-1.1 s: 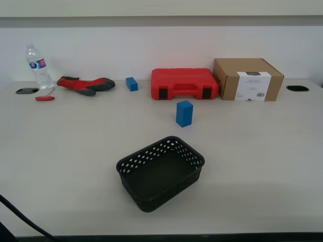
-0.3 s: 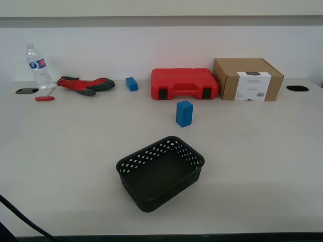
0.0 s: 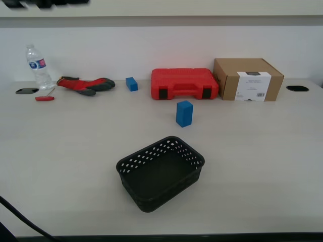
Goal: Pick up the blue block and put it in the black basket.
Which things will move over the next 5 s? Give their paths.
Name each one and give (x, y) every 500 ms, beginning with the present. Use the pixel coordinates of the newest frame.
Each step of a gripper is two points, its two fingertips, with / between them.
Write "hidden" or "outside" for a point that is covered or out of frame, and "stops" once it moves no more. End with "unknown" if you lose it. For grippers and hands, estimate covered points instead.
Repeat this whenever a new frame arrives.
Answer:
blue block: (184, 114) (184, 114) (184, 114) (186, 111) (189, 98) (170, 120) (174, 142) (177, 164) (178, 169) stops
robot's left gripper: (84, 8)/(84, 8) (187, 95)/(187, 95) (192, 101)/(195, 104) (175, 117)/(183, 124) (182, 95)/(188, 99) (163, 134)/(170, 138) (153, 151)/(165, 160) (162, 113)/(162, 113) (162, 107)/(162, 107) stops

